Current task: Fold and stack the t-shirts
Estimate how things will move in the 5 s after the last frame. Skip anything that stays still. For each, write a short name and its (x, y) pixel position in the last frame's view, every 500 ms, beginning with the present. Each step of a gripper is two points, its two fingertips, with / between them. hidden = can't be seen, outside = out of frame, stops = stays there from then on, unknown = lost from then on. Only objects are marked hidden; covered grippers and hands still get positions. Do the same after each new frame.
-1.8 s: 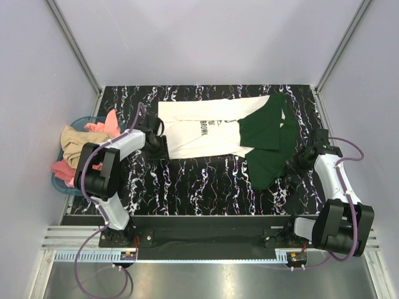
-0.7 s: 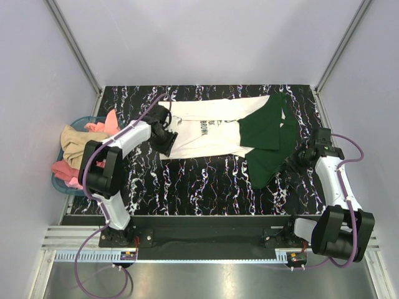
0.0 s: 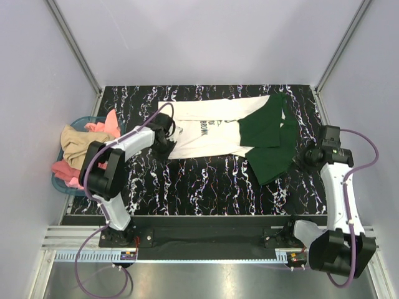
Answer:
white and green t-shirt: (236, 132) (236, 133) (236, 133) (236, 135) (239, 146) (239, 145) (236, 140) (234, 138) (232, 137) (231, 136) (229, 134)
robot's left gripper: (165, 164)/(165, 164) (164, 150)/(169, 153) (160, 152)/(166, 155) (165, 161)/(165, 161) (169, 176)/(169, 176) (170, 167)/(170, 167) (165, 151)/(165, 151) (162, 147)/(162, 147) (162, 146)/(162, 146) (161, 145)/(161, 145) (160, 143)/(160, 143)
robot's right gripper: (291, 165)/(291, 165) (292, 164)/(292, 164) (291, 162)/(291, 162) (294, 162)/(294, 162) (299, 167)/(299, 167) (301, 154)/(301, 154) (302, 132)/(302, 132) (300, 116)/(300, 116) (291, 110)/(291, 110) (290, 108)/(290, 108) (290, 106)/(290, 106)

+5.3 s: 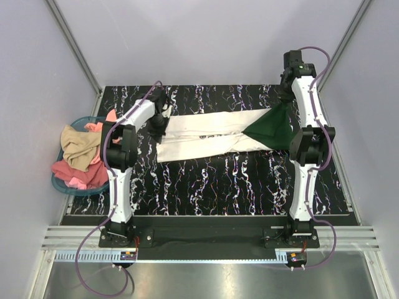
white and green t-shirt: (228, 133) (227, 132) (226, 132) (226, 132) (226, 132) (226, 132) (226, 133) (227, 138) (228, 141) stops
robot's left gripper: (160, 143)/(160, 143) (160, 139)/(160, 139) (158, 139)/(158, 139) (154, 134)/(156, 135) (169, 141)/(172, 142) (172, 152)/(175, 153) (168, 153)/(171, 153) (167, 161)/(171, 162) (167, 145)/(172, 145) (162, 146)/(167, 146) (161, 147)/(166, 147)
robot's right gripper: (285, 103)/(285, 103) (285, 106)/(285, 106) (283, 102)/(283, 102) (276, 104)/(287, 105) (285, 136)/(294, 141) (284, 137)/(291, 145) (289, 147)/(289, 147) (293, 159)/(293, 159) (290, 144)/(295, 149) (274, 145)/(279, 152) (271, 145)/(276, 152)

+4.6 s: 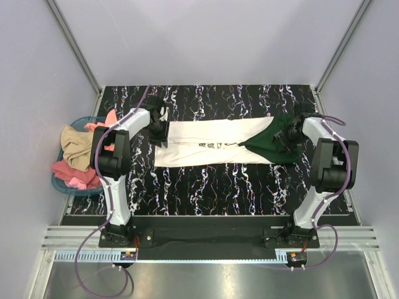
robot's left gripper: (161, 146)/(167, 146) (163, 147)/(164, 147) (162, 146)/(162, 146) (158, 144)/(159, 144) (158, 142)/(163, 142) (158, 146)/(163, 146) (161, 146)/(161, 146) (160, 143)/(160, 143) (156, 144)/(156, 144) stops
robot's right gripper: (273, 145)/(278, 152) (271, 147)/(274, 151) (269, 130)/(269, 130) (267, 123)/(267, 123) (265, 122)/(265, 122) (265, 122)/(265, 122) (265, 120)/(265, 120) (259, 118)/(259, 118) (260, 119)/(260, 119) (257, 110)/(257, 110) (247, 116)/(247, 116)

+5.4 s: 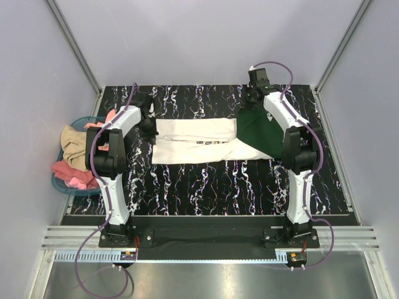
white and green t-shirt: (224, 138) (224, 138) (224, 138) (224, 138) (224, 138) (224, 138) (224, 141) (221, 151) (219, 158) stops
robot's left gripper: (154, 143)/(154, 143) (153, 143)/(153, 143) (150, 142)/(151, 142) (176, 120)/(179, 119) (193, 130)/(196, 129) (210, 119)/(213, 118) (203, 131)/(206, 130) (198, 144)/(201, 143) (194, 150)/(198, 149) (189, 147)/(194, 146) (219, 132)/(224, 132)
robot's right gripper: (240, 109)/(240, 109) (239, 113)/(239, 113) (236, 109)/(243, 109) (267, 106)/(272, 109) (267, 115)/(272, 117) (263, 115)/(267, 116) (266, 123)/(268, 124) (268, 136)/(271, 137) (270, 145)/(272, 147) (274, 154)/(276, 155) (276, 137)/(280, 139)

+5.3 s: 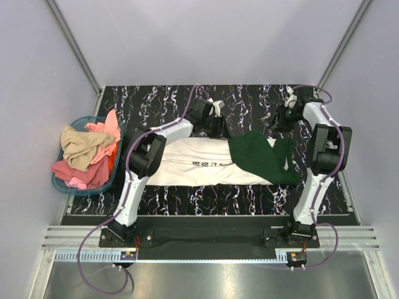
robot's left gripper: (226, 138)/(231, 138) (229, 139)/(233, 139) (231, 139)/(231, 139) (231, 139)/(231, 139) (231, 138)/(231, 138) (228, 139)/(228, 139) (225, 137)/(225, 137) (221, 136)/(221, 136) (220, 136)/(220, 136) (215, 137)/(217, 137) (224, 139)/(226, 139)
robot's right gripper: (268, 129)/(273, 131) (263, 132)/(267, 133) (258, 128)/(260, 128) (256, 128)/(260, 129) (259, 132)/(259, 132) (257, 125)/(257, 125) (254, 125)/(254, 125) (254, 124)/(254, 124) (253, 122)/(253, 122) (259, 117)/(265, 117) (273, 155)/(273, 155)

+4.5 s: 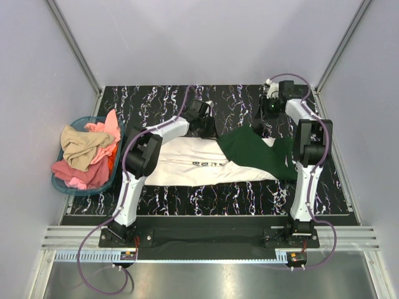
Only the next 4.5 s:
robot's left gripper: (216, 138)/(218, 138) (218, 134)/(221, 134) (238, 176)/(240, 177) (237, 175)/(240, 176) (234, 161)/(237, 161) (213, 142)/(217, 142) (216, 141)/(220, 141) (214, 141)/(219, 141) (216, 140)/(220, 140) (219, 140)/(219, 140)
robot's right gripper: (256, 118)/(262, 118) (274, 146)/(274, 146) (283, 177)/(283, 177) (286, 178)/(286, 178) (274, 162)/(274, 162) (269, 180)/(269, 180) (261, 131)/(265, 133) (249, 126)/(253, 128) (247, 123)/(250, 125) (249, 125)/(249, 125)

